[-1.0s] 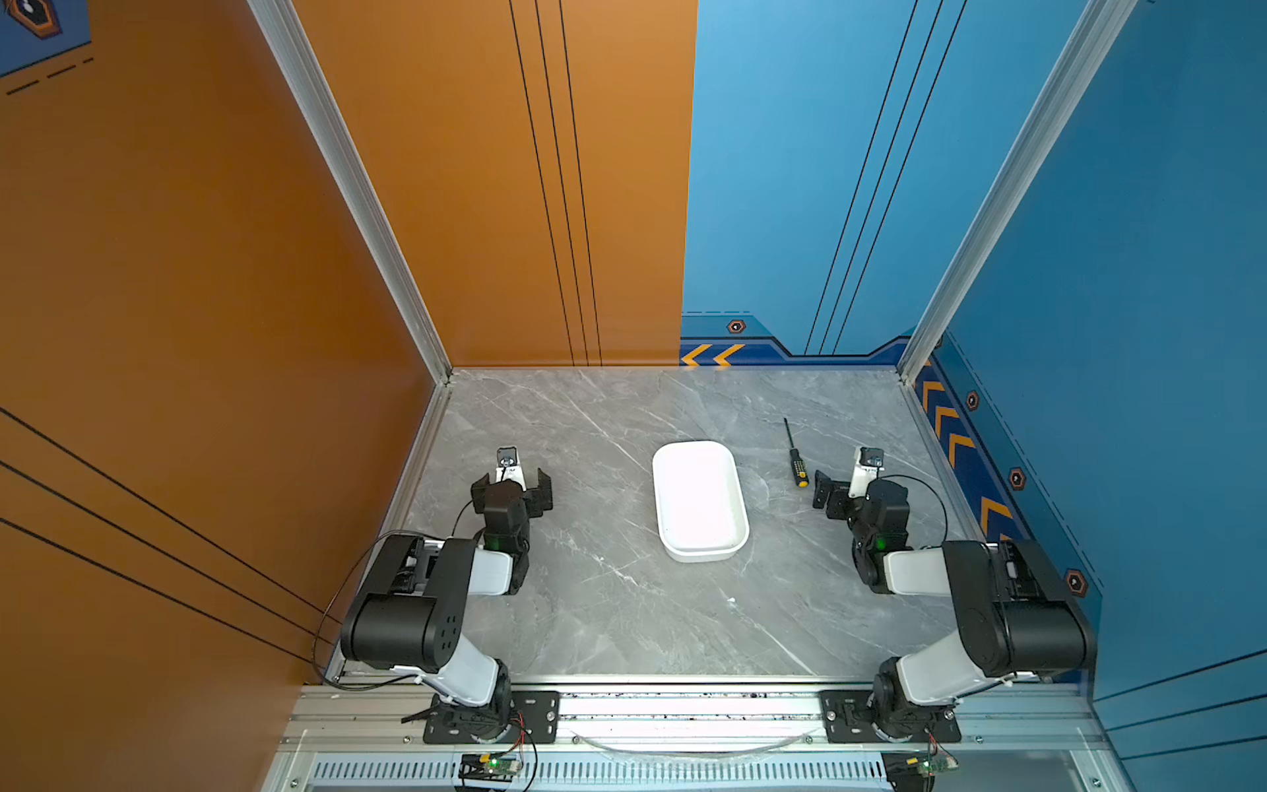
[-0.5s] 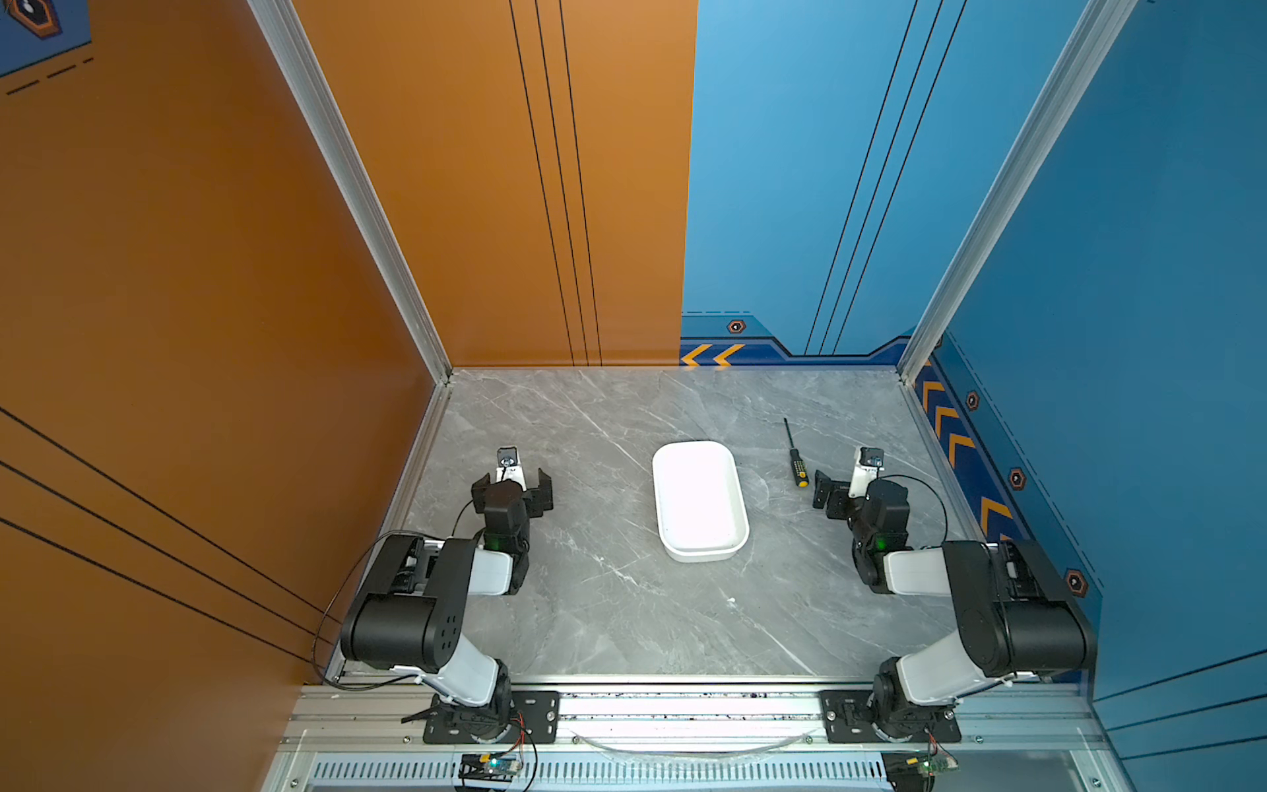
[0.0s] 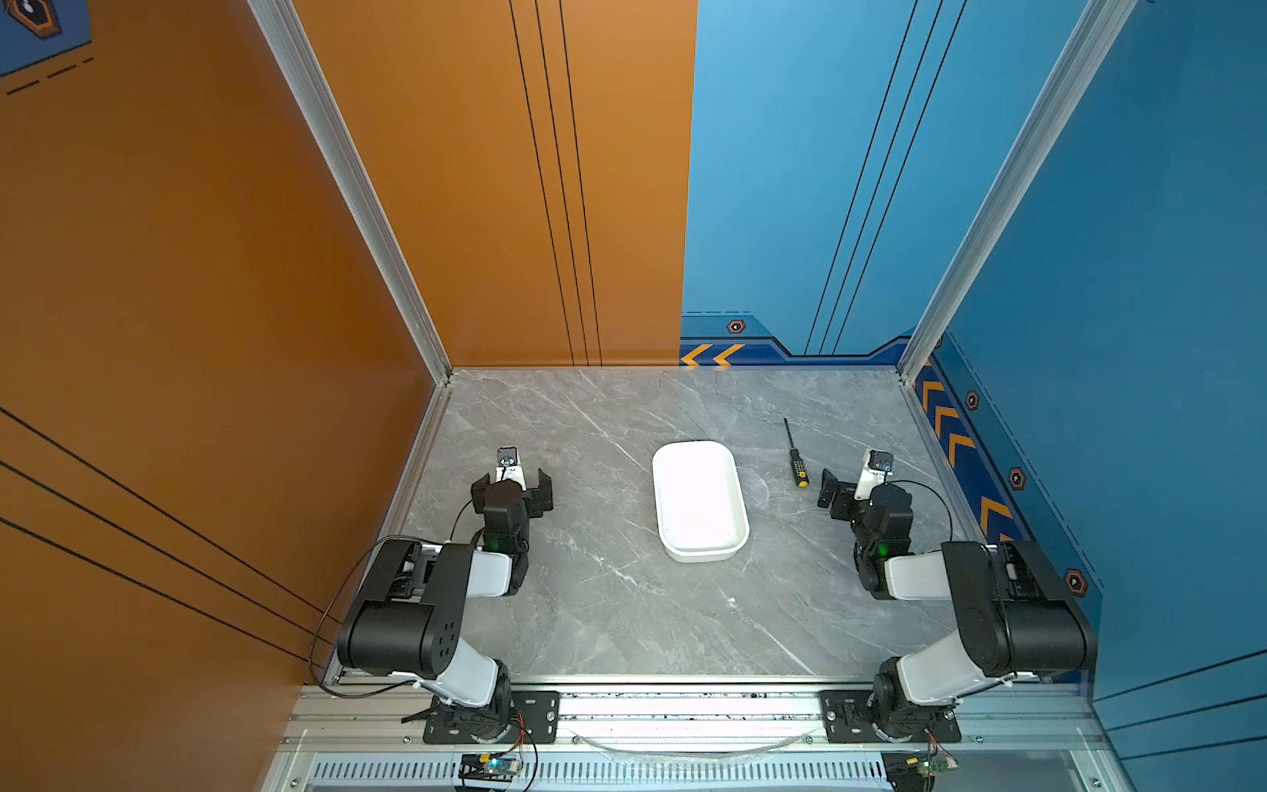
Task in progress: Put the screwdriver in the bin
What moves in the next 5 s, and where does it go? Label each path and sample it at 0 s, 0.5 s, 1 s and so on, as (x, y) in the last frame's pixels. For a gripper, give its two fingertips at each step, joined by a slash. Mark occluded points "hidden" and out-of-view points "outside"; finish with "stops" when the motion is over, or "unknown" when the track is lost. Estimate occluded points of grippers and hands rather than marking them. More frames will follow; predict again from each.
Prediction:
black and yellow screwdriver: (796, 457) (796, 457) (796, 457) (796, 457) (796, 457) (796, 457) (796, 457) (790, 449) (772, 423) (732, 463) (713, 497)
left gripper: (550, 479)/(541, 467) (571, 449)/(565, 438) (601, 473)/(605, 458) (616, 492)/(628, 473) (624, 499)/(638, 481) stops
right gripper: (820, 483)/(826, 469) (809, 432)/(810, 419) (782, 464)/(796, 450) (782, 467)/(801, 456) (782, 470)/(806, 464) (785, 474)/(810, 469) (791, 476)/(809, 472) (788, 470)/(801, 466) (769, 448)/(782, 444) (726, 495)/(741, 493) (707, 523)/(723, 521)

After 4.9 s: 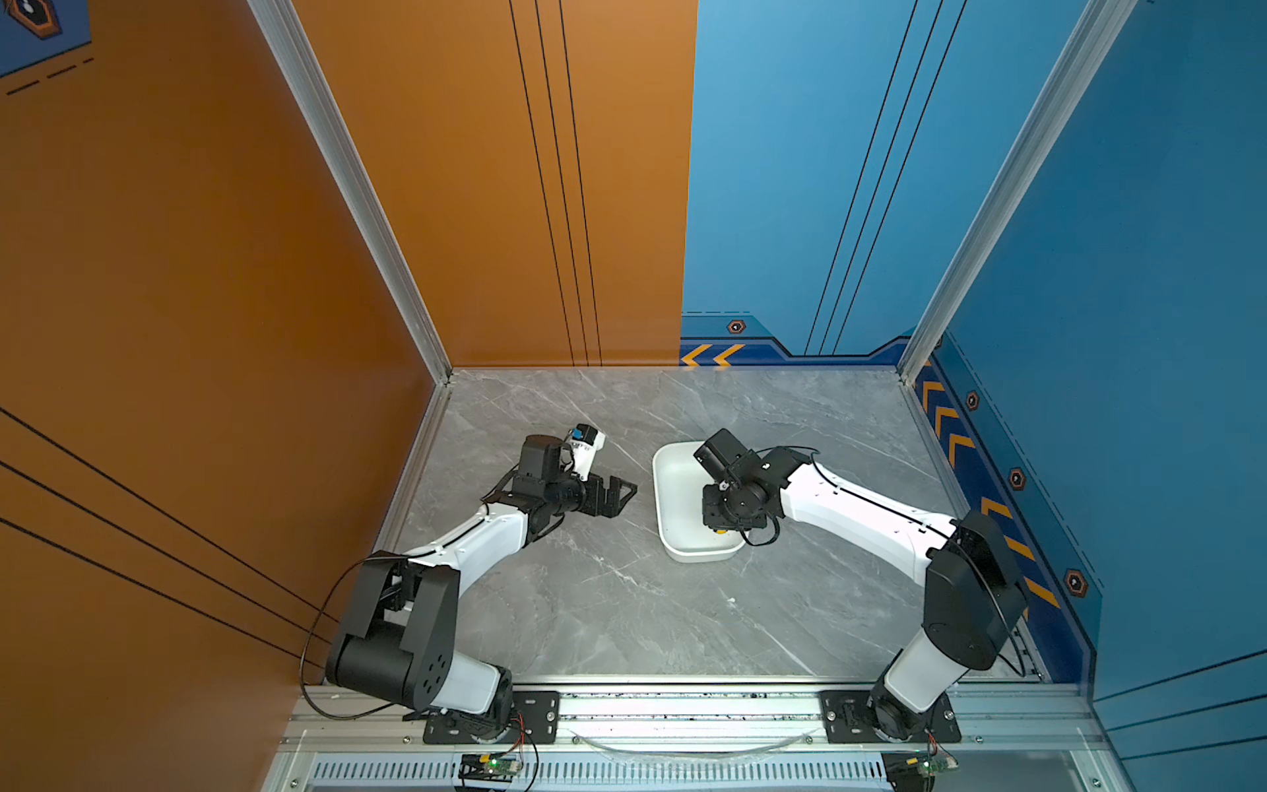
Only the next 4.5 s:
left gripper: (624, 503)/(637, 485) (624, 503)/(637, 487) (624, 503)/(637, 487) (624, 504)/(637, 487) (615, 498)/(627, 481) (587, 479)/(594, 463) (547, 476)/(547, 462) stops
right gripper: (709, 521)/(725, 519) (699, 535)/(715, 533) (697, 537)/(713, 535) (694, 537)/(715, 535) (713, 517)/(735, 511) (780, 457)/(782, 442) (825, 474)/(829, 457) (820, 480)/(824, 465) stops

